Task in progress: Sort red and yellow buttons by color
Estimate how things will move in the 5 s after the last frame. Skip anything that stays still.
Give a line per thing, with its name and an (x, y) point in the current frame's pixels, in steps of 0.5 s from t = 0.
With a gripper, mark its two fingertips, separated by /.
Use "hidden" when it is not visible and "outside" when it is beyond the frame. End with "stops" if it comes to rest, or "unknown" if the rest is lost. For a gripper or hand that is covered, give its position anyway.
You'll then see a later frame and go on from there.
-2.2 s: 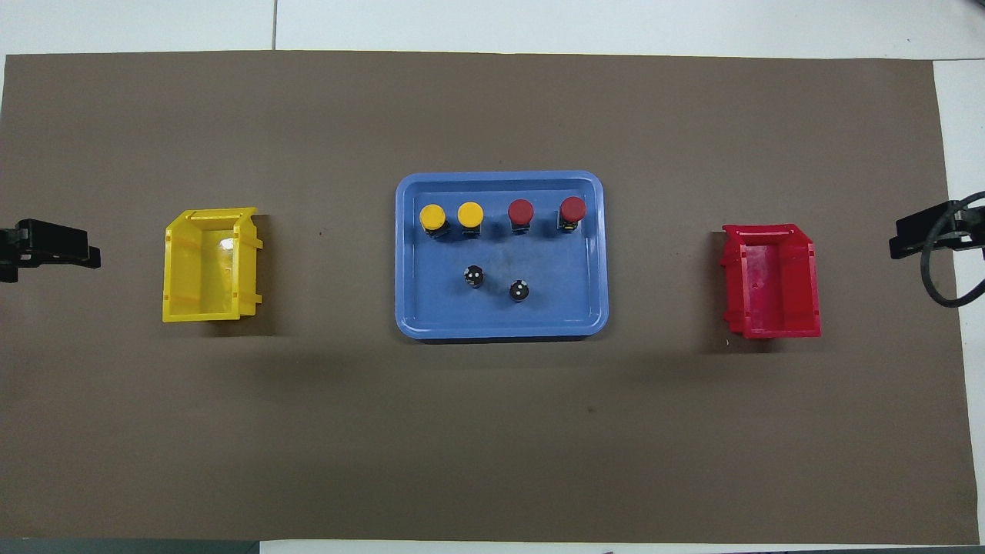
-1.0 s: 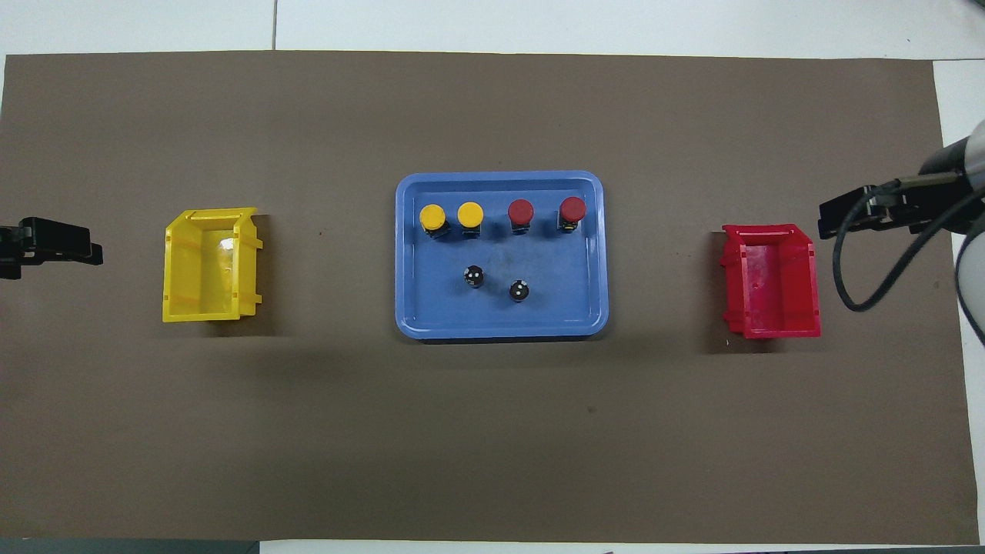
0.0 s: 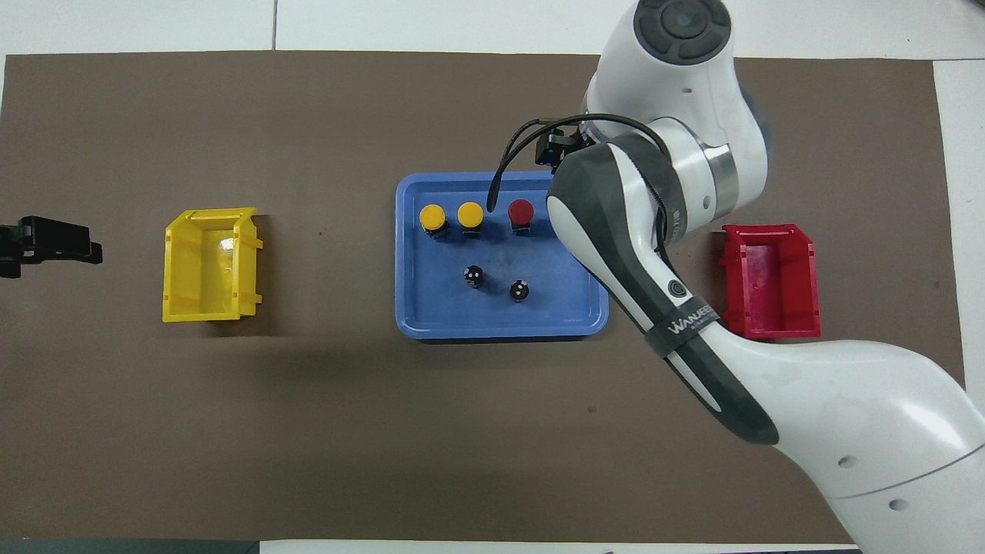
red button: hidden hidden hidden hidden hidden (756, 202) (798, 241) (786, 271) (777, 289) (774, 296) (772, 299)
robot's left gripper: (91, 253)/(14, 267) (92, 253)/(15, 267) (94, 254)/(16, 268) (99, 254)/(22, 267) (95, 254)/(18, 268) (95, 254)/(18, 268) (96, 254)/(18, 268) (96, 254)/(18, 268) (96, 254)/(18, 268) (100, 254)/(23, 267) (294, 227)/(225, 243)
robot's right gripper: (619, 172)/(557, 167) (601, 197)/(546, 193) (593, 207)/(551, 204) (584, 209)/(559, 207) (626, 184)/(599, 183) (803, 187)/(773, 189) (805, 238)/(778, 238) (793, 269)/(766, 270) (787, 283)/(761, 286) stops

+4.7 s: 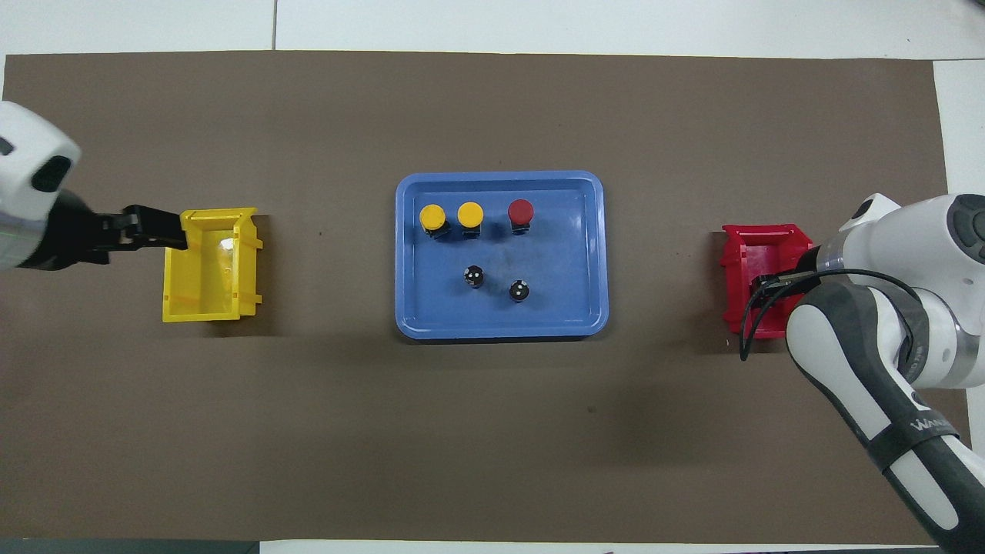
yellow button: (434, 220) (434, 220) (434, 220) (434, 220) (434, 220) (434, 220) (434, 220) (434, 220) (434, 220) (412, 215) (387, 209)
robot's left gripper: (174, 239)/(100, 254) (379, 223)/(315, 240) (446, 205)/(391, 223) (451, 206)/(409, 220) (447, 205)/(410, 218) (444, 206)/(408, 219) (444, 208)/(407, 220) (444, 207)/(408, 220) (442, 210)/(412, 221) (445, 216)/(420, 226) (403, 200)/(376, 211)
robot's right gripper: (782, 287)/(757, 290) (785, 291)/(760, 295) (790, 291)/(757, 297) (799, 281)/(763, 287) (843, 242)/(794, 250) (854, 209)/(793, 219) (815, 205)/(745, 214) stops

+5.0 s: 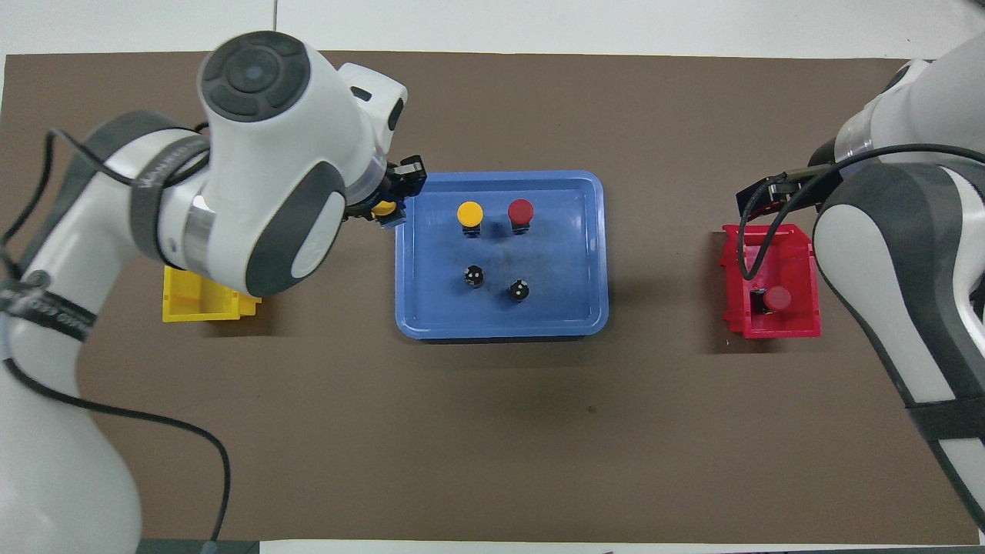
red button: (520, 215) (520, 215) (520, 215) (520, 215) (520, 215) (520, 215) hidden (780, 194) (785, 227) (776, 251) (770, 258)
yellow button: (386, 209) (236, 230) (212, 265) (205, 277) (203, 283) (205, 280) (205, 280) hidden (205, 280) stops
robot's left gripper: (399, 200)/(371, 211) (202, 213)/(171, 217) (214, 261)/(187, 264) (211, 280)/(185, 283) (203, 284)/(177, 286) (212, 276)/(171, 279) (251, 229)/(187, 240) (405, 219)/(345, 233) (494, 215)/(439, 231) (488, 206)/(457, 216) (474, 207)/(450, 215)
robot's right gripper: (816, 204)/(747, 212) (722, 191)/(652, 191) (582, 187)/(522, 184) (554, 191)/(498, 188) (549, 204)/(504, 202) (545, 208)/(504, 207) (543, 207)/(521, 207) (733, 173)/(707, 176) (804, 215)/(780, 217) (786, 243)/(763, 245) (782, 250)/(760, 253)

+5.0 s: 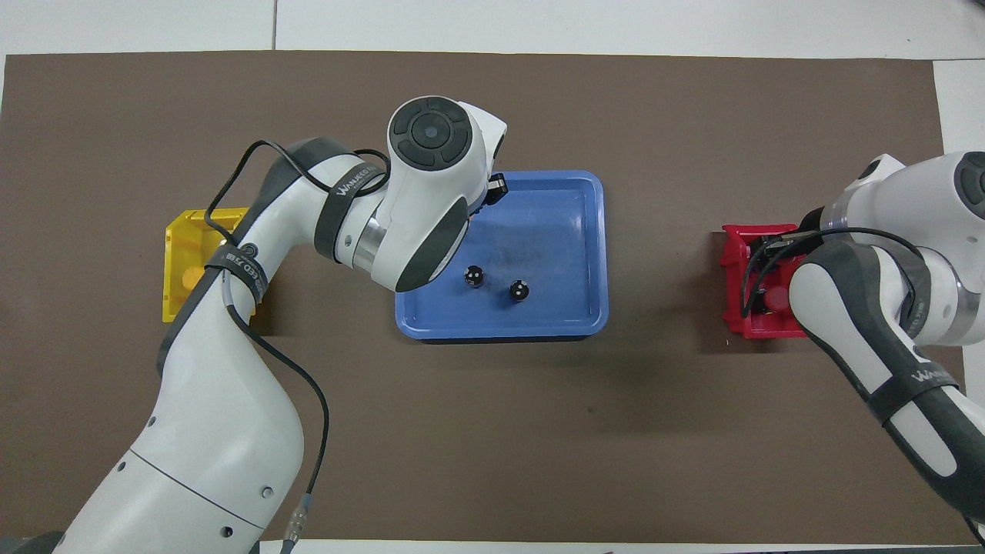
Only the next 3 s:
yellow button: hidden (300, 172) (225, 209) (200, 231) (207, 240) stops
robot's left gripper: (473, 206)/(448, 214) (308, 159)/(278, 167) (226, 192)/(199, 197) (208, 219)/(181, 224) (217, 230)/(192, 234) (213, 229)/(179, 235) (214, 219)/(169, 226)
robot's right gripper: (782, 250)/(760, 252) (778, 253)/(756, 255) (789, 250)/(747, 254) (820, 227)/(769, 232) (908, 220)/(834, 227) outside/(912, 257) outside/(958, 266)

